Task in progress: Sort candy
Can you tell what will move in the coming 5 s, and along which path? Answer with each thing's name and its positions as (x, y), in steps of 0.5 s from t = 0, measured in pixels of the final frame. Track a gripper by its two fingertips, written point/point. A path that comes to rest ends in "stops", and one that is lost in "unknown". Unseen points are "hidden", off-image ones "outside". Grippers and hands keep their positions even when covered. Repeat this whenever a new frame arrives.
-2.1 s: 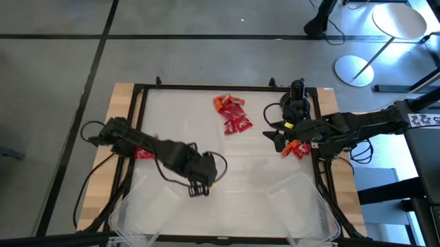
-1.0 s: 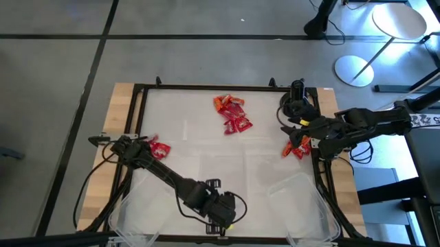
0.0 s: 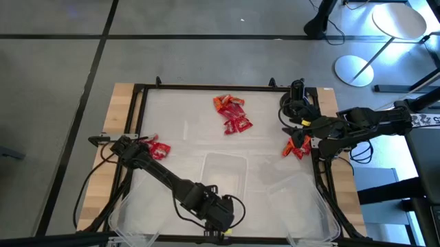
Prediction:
clear plastic container: (146, 209) (146, 209) (146, 209) (146, 209) (146, 209) (150, 212) (159, 212) (171, 202) (160, 206) stops
robot's left gripper: (218, 211)/(219, 223) (213, 200)/(214, 214) (184, 193)/(181, 204) (174, 180)/(171, 189) (173, 178)/(169, 186) (173, 186)/(173, 187) (170, 180)/(170, 180) (177, 167)/(177, 168) (166, 173)/(166, 173) (167, 167)/(167, 173) (168, 167)/(169, 175)
robot's right gripper: (283, 129)/(290, 121) (282, 137)/(287, 129) (269, 146)/(274, 138) (265, 158)/(269, 148) (267, 162)/(271, 151) (266, 160)/(271, 150) stops

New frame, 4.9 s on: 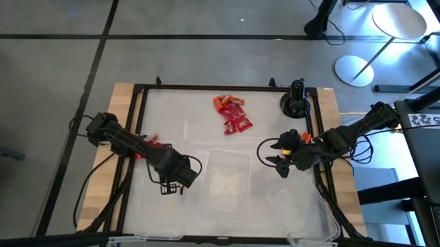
clear plastic container: (228, 180) (228, 180) (228, 180) (227, 180) (225, 180) (220, 188) (217, 197) (215, 200) stops
robot's left gripper: (167, 167)/(168, 174) (186, 167)/(188, 174) (200, 169)/(200, 178) (188, 165)/(186, 173) (183, 170)/(180, 177) stops
robot's right gripper: (266, 158)/(271, 148) (260, 159)/(263, 146) (240, 154)/(243, 141) (230, 152)/(233, 140) (226, 156)/(229, 145) (225, 159)/(225, 159) (217, 166)/(217, 166) (215, 171)/(215, 169) (214, 173)/(214, 166) (218, 170)/(220, 158) (259, 203)/(267, 194)

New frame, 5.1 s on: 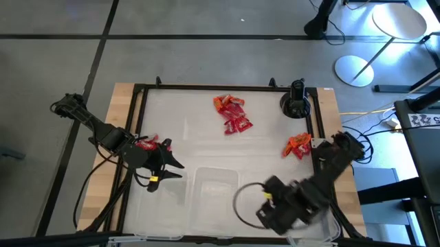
clear plastic container: (303, 209) (303, 209) (304, 210) (285, 207) (271, 203) stops
robot's left gripper: (184, 169)/(182, 176) (184, 169)/(182, 176) (187, 167)/(185, 174) (194, 152)/(193, 160) (192, 153)/(190, 162) (190, 152)/(189, 160) (190, 152)/(189, 160) (190, 152)/(189, 160) (200, 136)/(200, 143) (195, 110)/(197, 115) (191, 99)/(194, 104)
robot's right gripper: (265, 209)/(276, 201) (274, 224)/(288, 217) (281, 219)/(283, 218) (258, 208)/(259, 208) (242, 200)/(243, 200) (245, 201)/(249, 201) (241, 202)/(249, 203) (254, 190)/(260, 190) (261, 158)/(261, 157) (283, 131)/(283, 131) (293, 142)/(293, 142)

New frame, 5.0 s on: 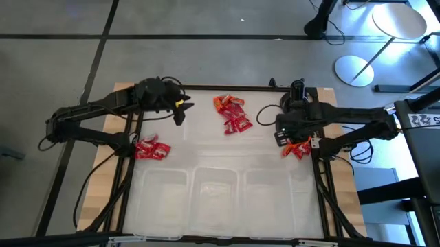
orange wrapped candy: (296, 142) hidden hidden hidden (292, 140) hidden hidden hidden (266, 204) stops
robot's left gripper: (191, 99)/(194, 104) (191, 96)/(193, 101) (197, 106)/(200, 111) stops
robot's right gripper: (293, 142)/(293, 142) (293, 143)/(301, 141) (292, 143)/(302, 139) (294, 142)/(303, 139) (295, 140)/(296, 140) (284, 140)/(284, 139) (277, 186)/(277, 186) (275, 202)/(275, 201) (279, 195)/(281, 185) (284, 147)/(290, 144) (280, 150)/(289, 149)

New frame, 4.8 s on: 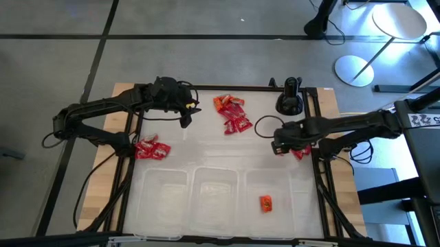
slim orange wrapped candy: (284, 149) (284, 149) (284, 149) hidden (267, 139) (263, 181) hidden hidden hidden hidden (258, 203)
robot's right gripper: (283, 150)/(291, 148) (281, 150)/(290, 150) (281, 149)/(289, 149) (278, 148)/(279, 148) (269, 141)/(271, 140) (268, 189)/(269, 187) (269, 207)/(269, 204) (269, 211)/(270, 201) (275, 188)/(277, 180) (286, 149)/(292, 144) (299, 150)/(306, 147)

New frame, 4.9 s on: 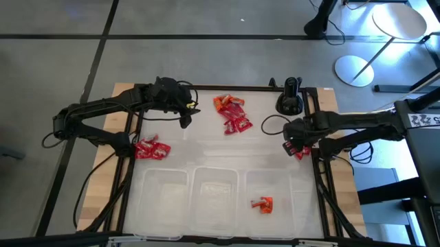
red wrapped candy: (298, 152) (298, 152) (298, 152) (298, 152) (299, 152) (295, 149) (272, 144) (237, 154) (218, 180) (209, 205) (206, 219)
robot's right gripper: (296, 148)/(302, 145) (301, 154)/(309, 149) (304, 154)/(308, 144) (297, 156)/(301, 144) (300, 159)/(304, 147) (299, 153)/(300, 150) (273, 137)/(274, 135) (233, 154)/(233, 151) (216, 188)/(215, 185) (210, 204)/(209, 199) (212, 202)/(211, 190)

